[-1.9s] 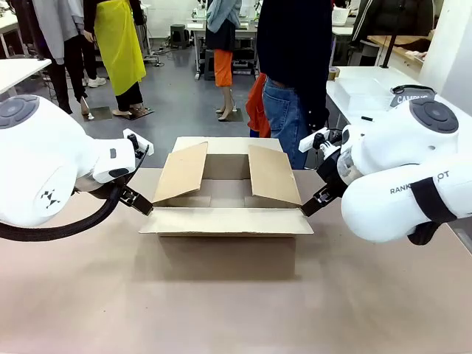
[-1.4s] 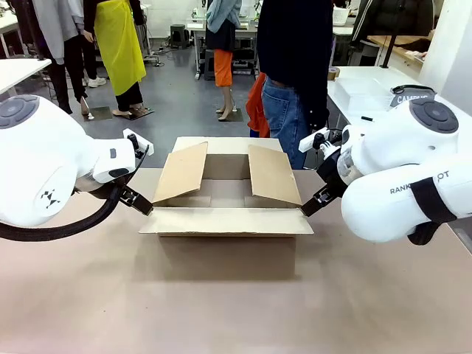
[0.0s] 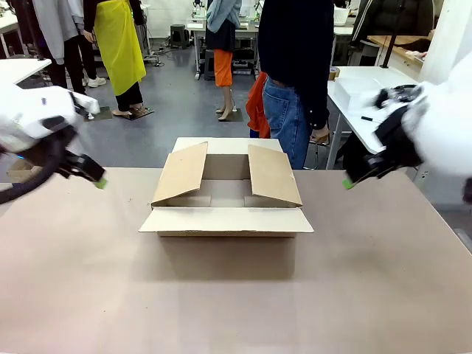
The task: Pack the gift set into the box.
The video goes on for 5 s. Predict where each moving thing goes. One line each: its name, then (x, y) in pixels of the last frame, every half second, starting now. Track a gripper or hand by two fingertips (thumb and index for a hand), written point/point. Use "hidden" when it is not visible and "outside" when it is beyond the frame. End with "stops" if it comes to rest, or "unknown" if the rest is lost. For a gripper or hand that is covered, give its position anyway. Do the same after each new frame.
hand on the right: outside outside outside (375, 73)/(385, 69) (386, 80)/(396, 77) (379, 66)/(391, 61) outside (374, 77)/(383, 74) (389, 63)/(401, 58) (367, 70)/(379, 65) (352, 77)/(362, 73)
robot's left gripper: (107, 187)/(76, 175) outside outside outside (108, 140)/(82, 148) (169, 145)/(138, 144) (190, 154)/(157, 149) (209, 153)/(176, 147) (215, 164)/(181, 157) (209, 173)/(177, 164) (198, 176)/(166, 165)
robot's right gripper: (372, 178)/(342, 187) outside/(455, 150) outside outside (373, 152)/(340, 141) (321, 161)/(284, 162) (311, 166)/(278, 166) (315, 166)/(286, 160) stops

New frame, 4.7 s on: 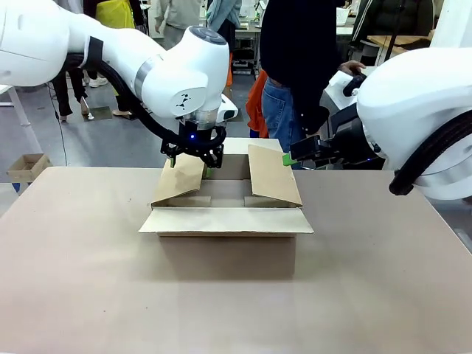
hand on the right: (353, 74)/(364, 69) (352, 78)/(360, 76) (361, 79)/(369, 77) (362, 79)/(372, 76) (364, 79)/(374, 75) (365, 79)/(377, 74) outside outside outside outside outside
robot's left gripper: (207, 175)/(176, 166) (197, 173)/(165, 162) (184, 158)/(150, 148) (148, 151)/(111, 144) (137, 163)/(102, 165) (133, 168)/(100, 175) stops
robot's right gripper: (314, 166)/(285, 161) (315, 166)/(285, 161) (315, 166)/(285, 161) (315, 166)/(285, 161) (315, 166)/(285, 161) (315, 166)/(285, 161) (289, 158)/(256, 161) (275, 129)/(238, 141) (270, 130)/(235, 147) (259, 151)/(230, 166) (271, 158)/(243, 174)

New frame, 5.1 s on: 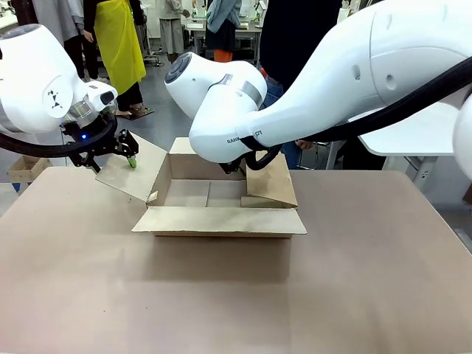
white plastic basket: hidden hidden hidden hidden hidden (352, 91) (339, 96) (315, 101) (271, 116) (224, 148) (221, 187)
grey zippered pouch: hidden hidden hidden hidden hidden (347, 85) (333, 88) (309, 93) (266, 106) (222, 135) (217, 181)
white digital clock: hidden hidden hidden hidden hidden (350, 91) (337, 94) (314, 99) (269, 115) (221, 145) (218, 195)
marker pen: hidden hidden hidden hidden hidden hidden hidden hidden (307, 119) (263, 150) (260, 195)
hand on the left: (313, 144)/(305, 148) (354, 116)/(353, 123) outside outside (341, 72)/(344, 83) (324, 79)/(333, 89) (311, 80)/(318, 92) (284, 82)/(284, 100) (233, 92)/(225, 112) (179, 122)/(168, 130) (190, 170)/(165, 185)
hand on the right: outside outside outside outside (340, 65)/(352, 66) (339, 71)/(353, 76) (337, 74)/(350, 83) (333, 79)/(342, 91) (315, 97)/(321, 111) (280, 132)/(286, 150) (267, 174)/(280, 188)
robot's right gripper: (273, 157)/(245, 172) (303, 142)/(271, 158) (330, 151)/(295, 159) (359, 176)/(324, 174) stops

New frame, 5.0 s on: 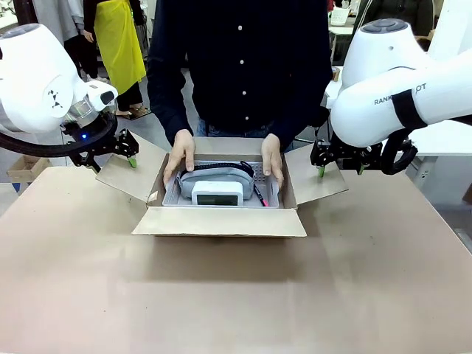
brown cardboard box: (222, 191) (222, 191) (222, 191) (222, 191) (222, 191) (222, 191) (222, 191) (222, 191) (222, 191) (223, 195) (232, 210)
hand on the left: (190, 170)/(165, 185) (203, 122)/(198, 138) outside outside (156, 151)/(148, 163) (170, 134)/(173, 158) (177, 142)/(182, 164) (163, 148)/(173, 173) (126, 189)/(138, 221) (173, 192)/(163, 215) (181, 170)/(160, 184)
hand on the right: (267, 174)/(280, 188) (265, 124)/(265, 146) outside outside (307, 139)/(322, 148) (302, 142)/(341, 158) (277, 141)/(268, 160) (282, 141)/(276, 162) (271, 159)/(292, 173) (260, 159)/(270, 161) (257, 178)/(278, 185)
robot's left gripper: (134, 166)/(101, 172) (134, 166)/(101, 172) (113, 140)/(79, 153) (7, 136)/(14, 165) (23, 139)/(24, 166) (18, 137)/(19, 164) stops
robot's right gripper: (357, 174)/(322, 174) (357, 174)/(322, 174) (387, 151)/(349, 146) (447, 188)/(436, 156) (437, 187)/(422, 158) (442, 186)/(427, 157) stops

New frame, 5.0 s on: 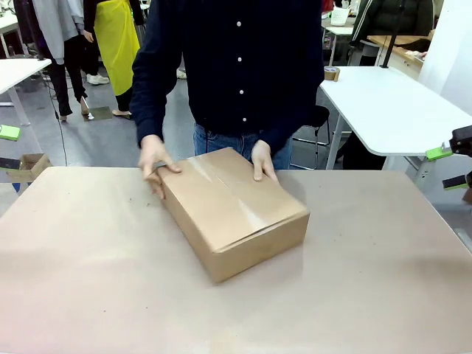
brown cardboard box: (232, 210) (226, 213) (222, 215) stops
hand on the left: (181, 170)/(160, 184) (192, 164)/(169, 177) (198, 161)/(175, 175) stops
hand on the right: (257, 178)/(278, 185) (257, 178)/(276, 194) (257, 170)/(273, 193) (256, 159)/(271, 182) stops
robot's left gripper: (18, 137)/(19, 165) (18, 137)/(19, 165) (23, 138)/(24, 165) (129, 122)/(130, 126) (127, 119)/(130, 96) (127, 129)/(130, 102) (143, 140)/(144, 114) (195, 179)/(200, 155) (200, 191)/(208, 170) (193, 198)/(200, 178) (193, 198)/(200, 178)
robot's right gripper: (442, 186)/(427, 157) (442, 186)/(427, 157) (433, 183)/(417, 156) (309, 141)/(292, 139) (292, 100)/(293, 120) (293, 102)/(300, 126) (280, 119)/(284, 144) (248, 163)/(249, 185) (238, 172)/(242, 192) (243, 178)/(247, 197) (244, 178)/(248, 196)

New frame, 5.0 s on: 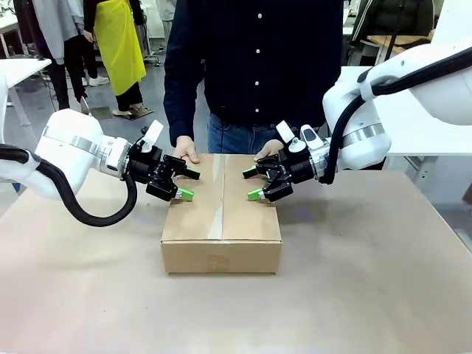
brown tape roll: hidden hidden (331, 74) (336, 74) (341, 74) (334, 78) (280, 95) (243, 102) (238, 111) (235, 124) (232, 132)
hand on the left: (198, 161)/(176, 178) (216, 157)/(202, 170) (237, 150)/(230, 159) (270, 130)/(265, 139) (303, 110)/(299, 119) (318, 94)/(315, 102) (261, 93)/(257, 98) (226, 75)/(220, 80) (227, 132)/(222, 137) (228, 212)/(225, 219) (229, 260)/(226, 268)
hand on the right: (256, 159)/(271, 182) (265, 156)/(274, 172) (277, 148)/(281, 157) (300, 122)/(306, 126) (323, 96)/(331, 94) (331, 76)/(340, 72) (277, 82)/(287, 91) (243, 80)/(251, 100) (237, 93)/(244, 112) (231, 113)/(240, 129) (228, 125)/(237, 139)

